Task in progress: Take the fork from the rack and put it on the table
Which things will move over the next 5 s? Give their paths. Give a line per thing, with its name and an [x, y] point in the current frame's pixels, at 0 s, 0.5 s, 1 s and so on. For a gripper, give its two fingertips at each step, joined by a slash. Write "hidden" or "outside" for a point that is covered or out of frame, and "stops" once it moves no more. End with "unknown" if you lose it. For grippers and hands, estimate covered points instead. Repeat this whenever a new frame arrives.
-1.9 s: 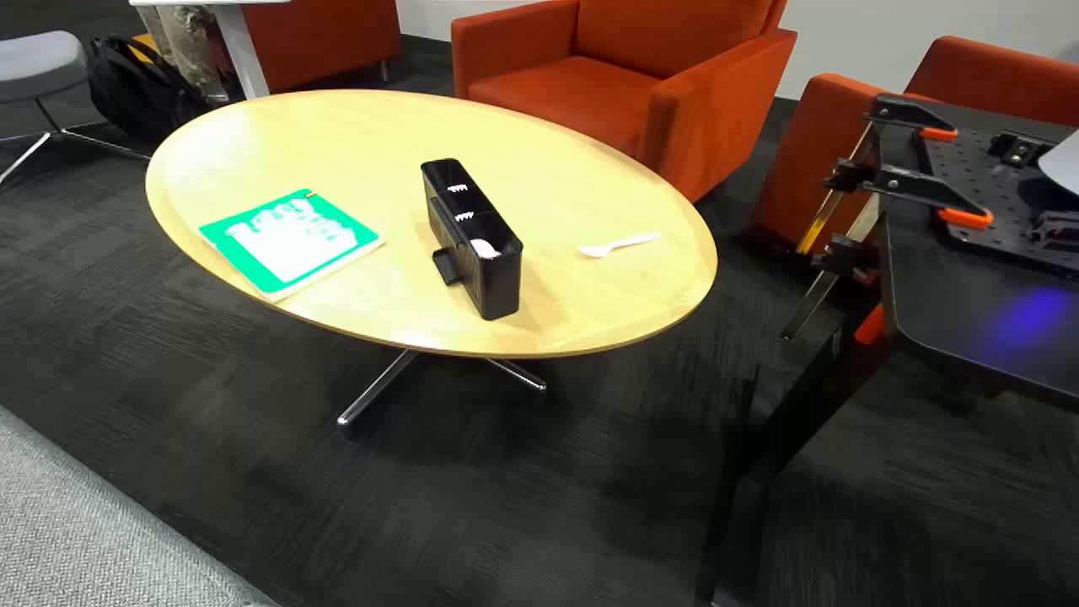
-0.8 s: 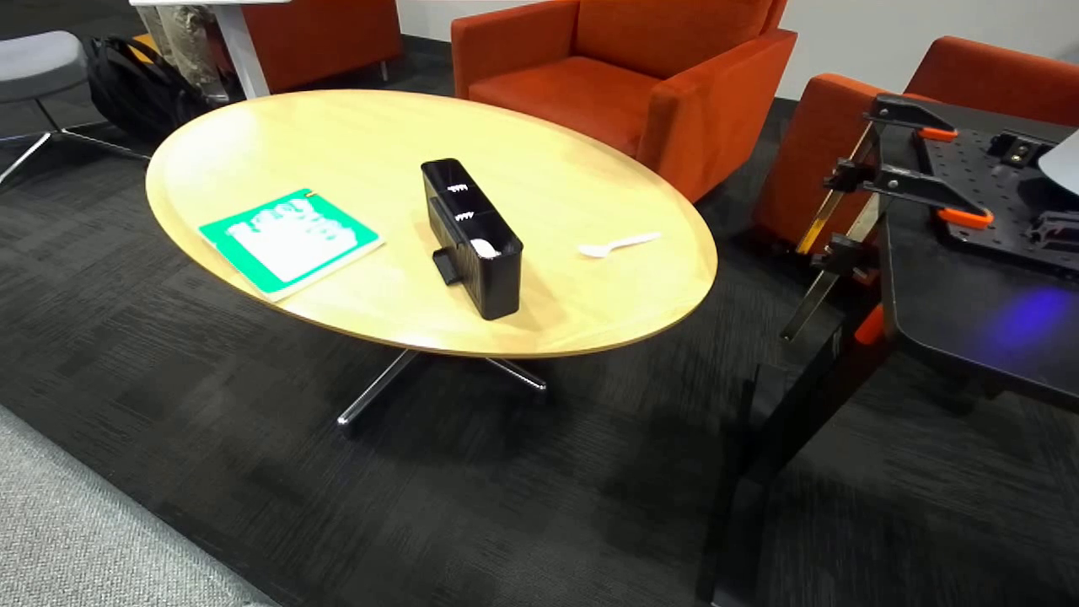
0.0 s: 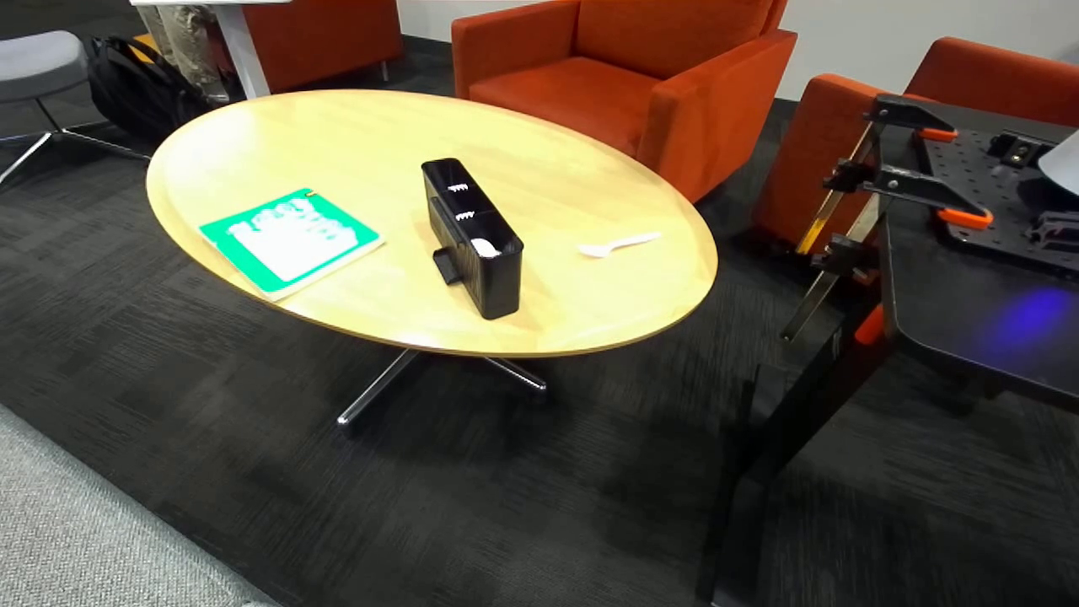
gripper: outside outside outside [591, 51]/[532, 42] [534, 130]/[466, 119] [535, 133]/[468, 124] [526, 144]/[462, 133] [505, 145]/[451, 141] [478, 148]/[436, 148] [463, 171]/[436, 173] [461, 167]/[435, 170]

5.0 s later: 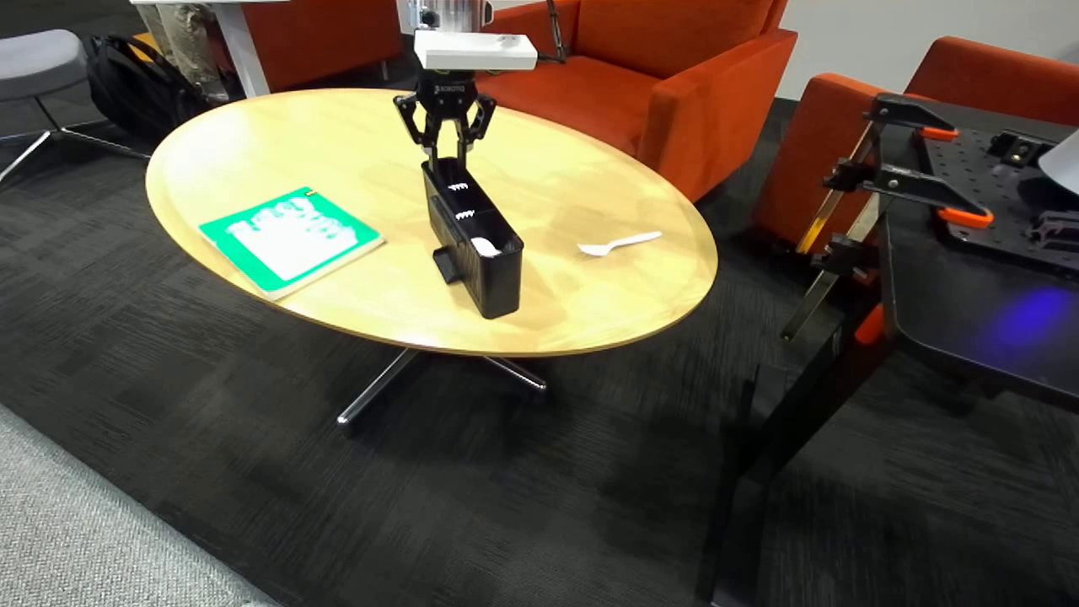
white plastic fork: [462, 217] [462, 217] [462, 217] [462, 217] [459, 209] [448, 178] [430, 114] [452, 70] [510, 102] [598, 168] [640, 200]
gripper: [461, 167]/[435, 170] [459, 175]/[436, 178] [467, 185]/[443, 189] [471, 192]/[447, 197] [465, 195]/[449, 198] [455, 174]/[438, 177] [435, 106]/[417, 108] [453, 45]/[433, 47] [518, 100]/[501, 100] [607, 165]/[591, 163] [659, 205]/[643, 203]

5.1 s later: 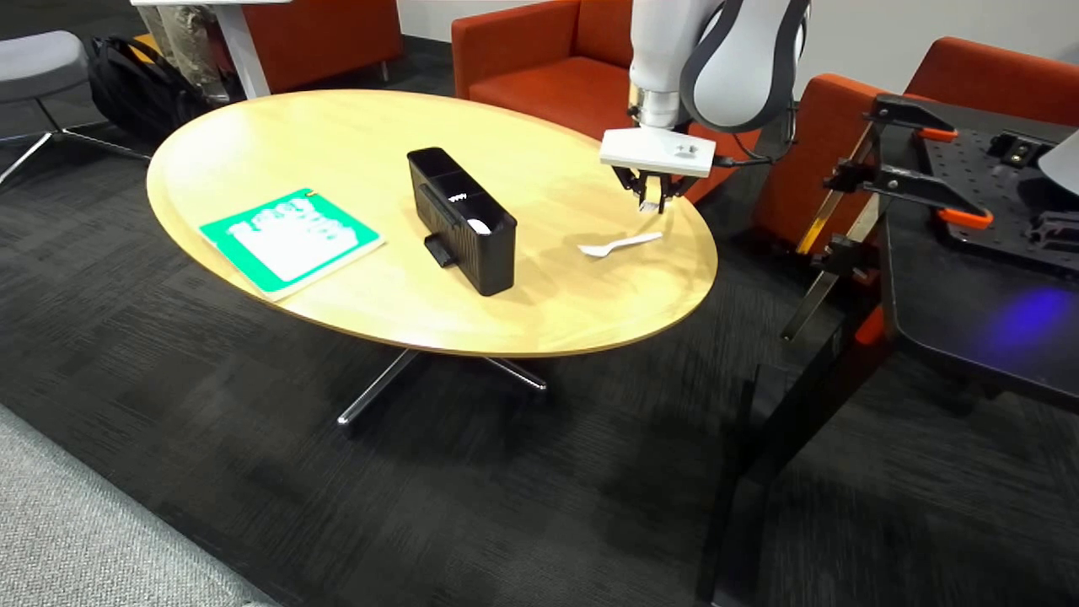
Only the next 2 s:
white plastic fork: [646, 204] [638, 205] [651, 229] [658, 238] [658, 238]
gripper: [659, 207]/[644, 204] [653, 207]/[637, 204] [651, 199]/[617, 191] [653, 143]/[601, 125] [663, 87]/[605, 65]

